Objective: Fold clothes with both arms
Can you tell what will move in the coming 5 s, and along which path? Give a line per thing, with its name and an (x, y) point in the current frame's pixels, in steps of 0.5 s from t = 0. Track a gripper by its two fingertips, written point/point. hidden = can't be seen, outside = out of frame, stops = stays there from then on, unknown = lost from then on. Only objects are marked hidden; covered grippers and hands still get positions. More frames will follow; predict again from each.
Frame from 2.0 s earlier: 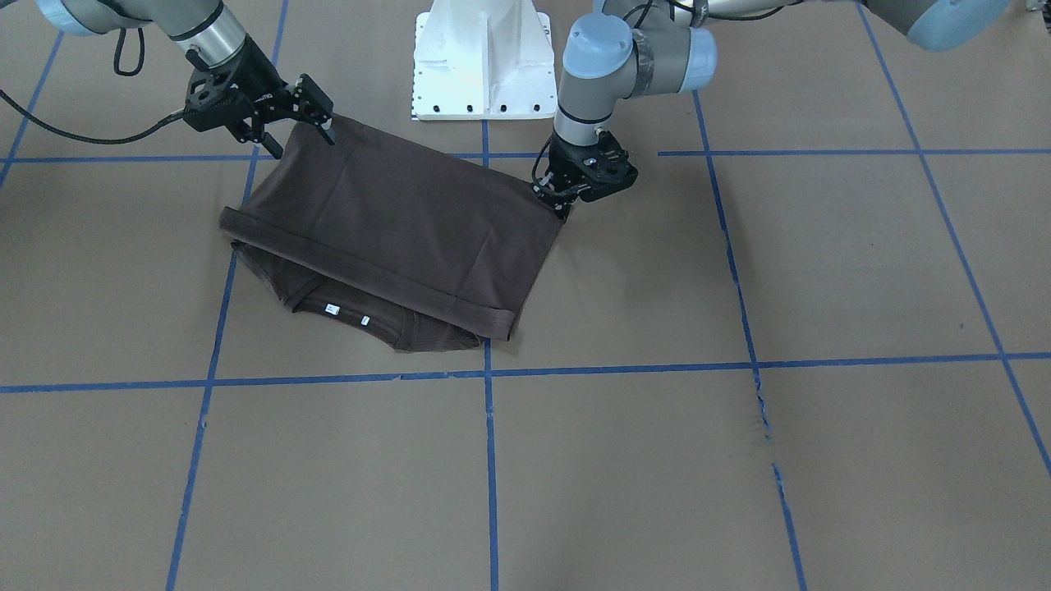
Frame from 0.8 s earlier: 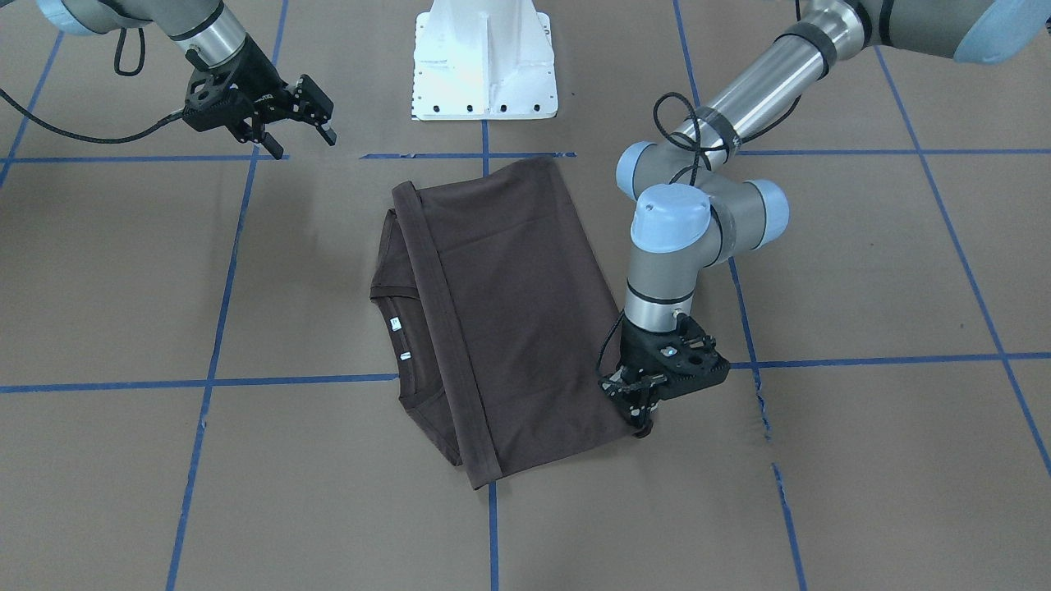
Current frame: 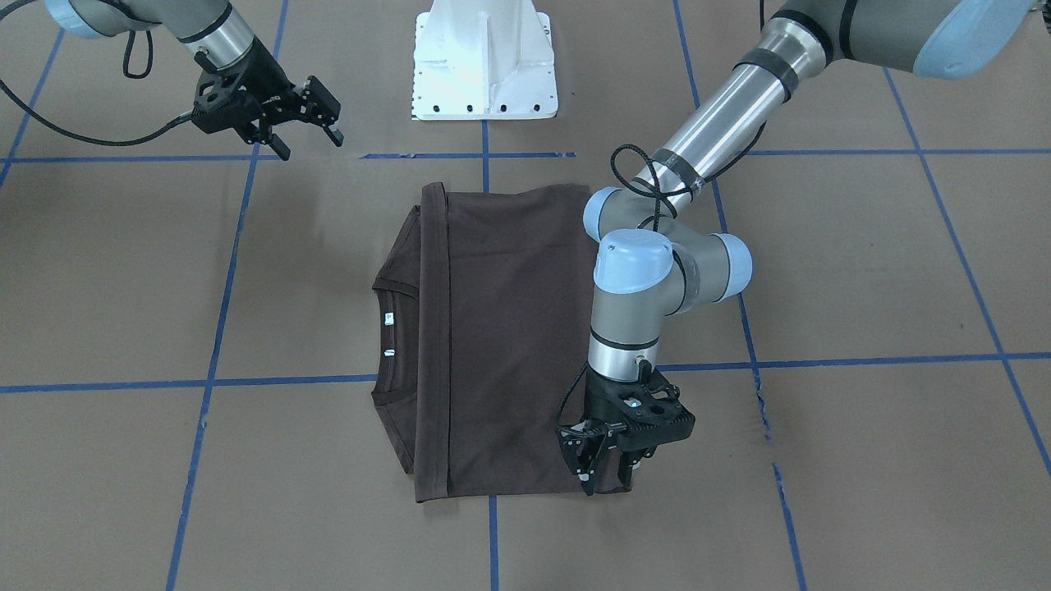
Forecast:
robot's left gripper: (618, 484)/(590, 490) (635, 469)/(572, 478) (656, 405)/(596, 410) (662, 353)/(602, 355) (661, 338)/(601, 340) (665, 338)/(606, 341) (668, 337)/(609, 340) (664, 335)/(605, 337) (660, 330)/(601, 331) (658, 326)/(599, 327) (640, 285)/(587, 287)
robot's right gripper: (340, 145)/(291, 158) (344, 159)/(294, 169) (400, 185)/(345, 185) (449, 202)/(395, 200) (458, 204)/(405, 201) (448, 204)/(396, 201) (435, 206)/(383, 203) (404, 209)/(350, 205) (372, 209)/(315, 205) (391, 238)/(331, 238) (410, 227)/(349, 231)

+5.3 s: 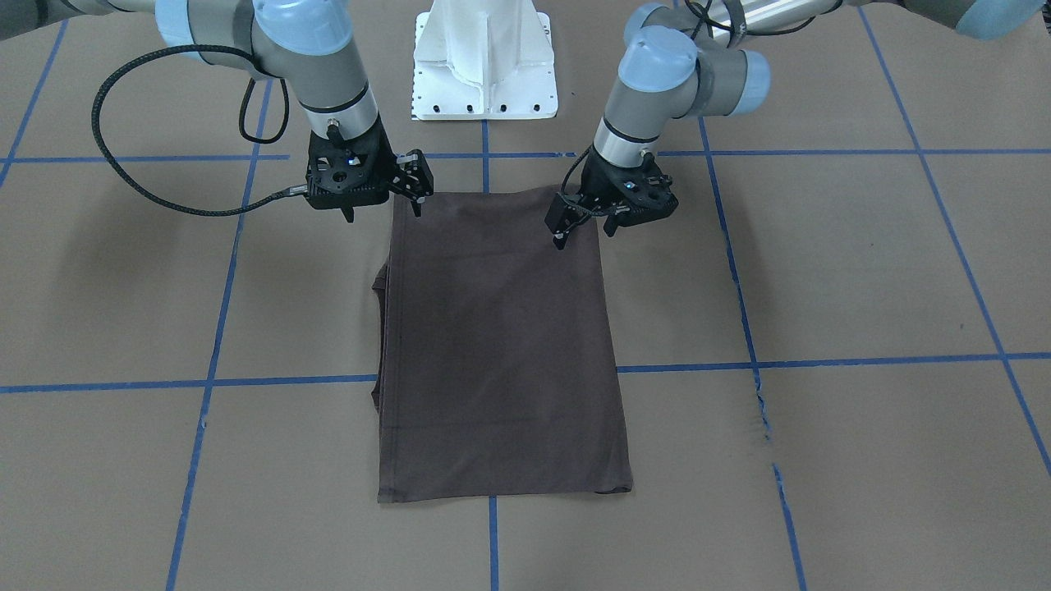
robot's left gripper: (606, 237)/(560, 247) (599, 203)/(556, 220) (600, 195)/(560, 214) (600, 194)/(564, 211) (595, 190)/(561, 206) (587, 190)/(562, 202) (582, 192)/(567, 199) (574, 187)/(569, 190) stops
robot's right gripper: (416, 213)/(355, 218) (418, 207)/(357, 213) (417, 208)/(355, 214) (417, 208)/(355, 214) (416, 208)/(354, 214) (415, 208)/(354, 214) (415, 209)/(354, 214) (413, 209)/(351, 215) (409, 209)/(349, 212) (441, 187)/(390, 177) (438, 205)/(393, 188)

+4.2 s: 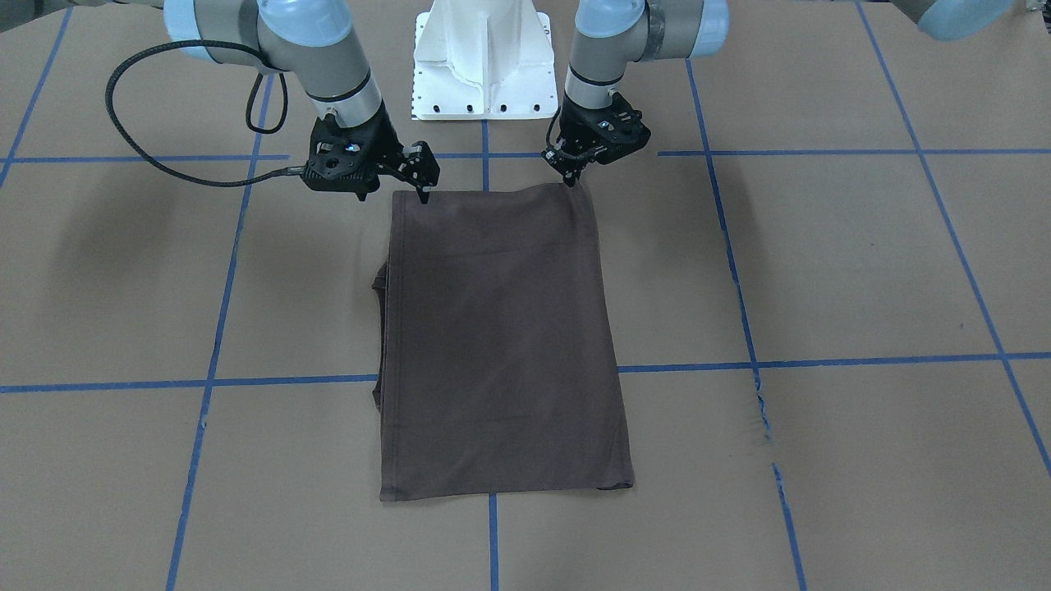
robot's right gripper: (424, 199)/(367, 197) (444, 192)/(397, 178) (434, 209)/(389, 192) (427, 216)/(383, 198) (429, 220)/(385, 201) (432, 220)/(388, 202) (430, 221)/(390, 205) (429, 222)/(390, 206) (426, 223)/(398, 212) (416, 220)/(414, 219) (417, 220)/(416, 220)

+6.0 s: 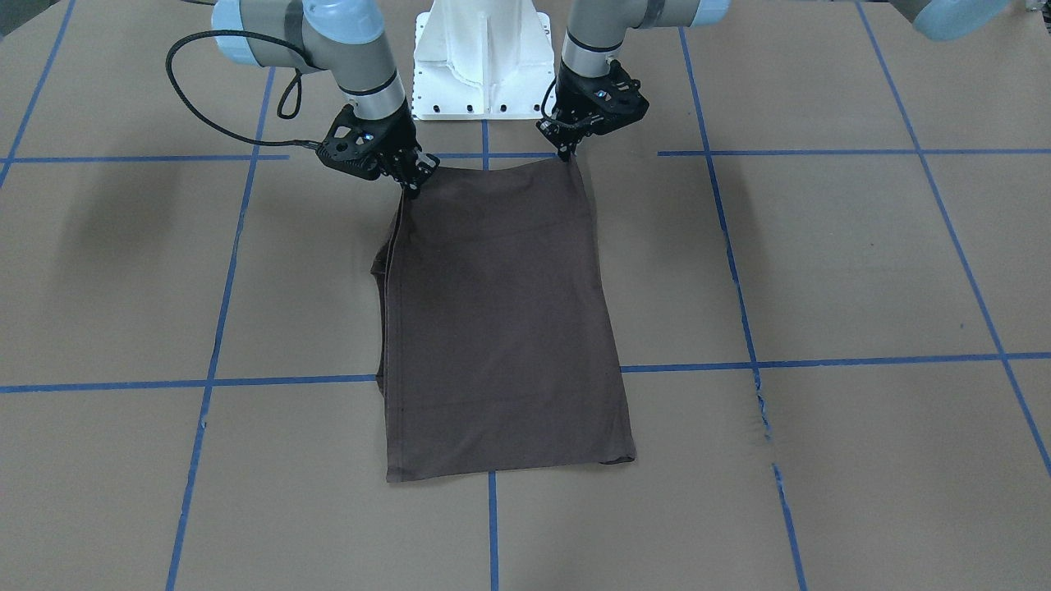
dark brown T-shirt: (501, 322) (500, 305) (498, 288) (498, 282) (501, 305) (504, 327) (505, 339) stops
robot's left gripper: (565, 159)/(563, 159) (560, 118)/(558, 119) (561, 107)/(559, 108) (577, 141)/(575, 142) (586, 209)/(583, 210) (597, 276)/(595, 277) (643, 389)/(623, 397) (723, 424)/(666, 443) (830, 415)/(765, 422) outside/(1017, 351) outside
robot's right gripper: (414, 194)/(413, 193) (415, 155)/(414, 155) (419, 156)/(417, 155) (410, 201)/(409, 200) (415, 260)/(413, 260) (426, 320)/(424, 319) (425, 406)/(404, 391) (386, 458)/(337, 422) (195, 469)/(131, 444) outside outside

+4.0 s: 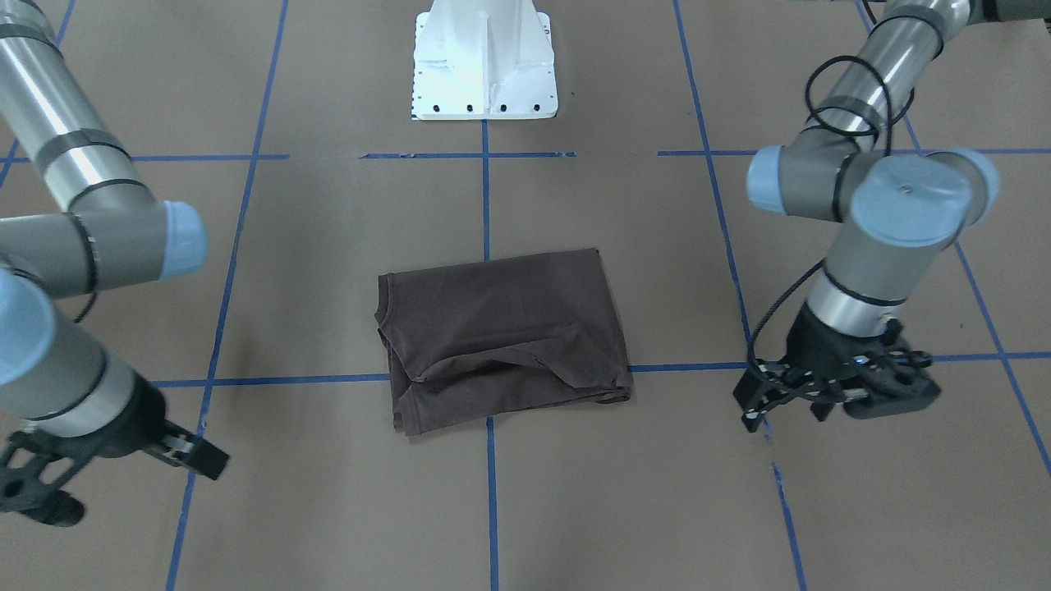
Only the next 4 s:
robot's left gripper: (816, 417)/(751, 425) outside/(998, 356) outside outside outside outside stops
robot's right gripper: (216, 470)/(154, 444) outside outside outside outside outside outside stops

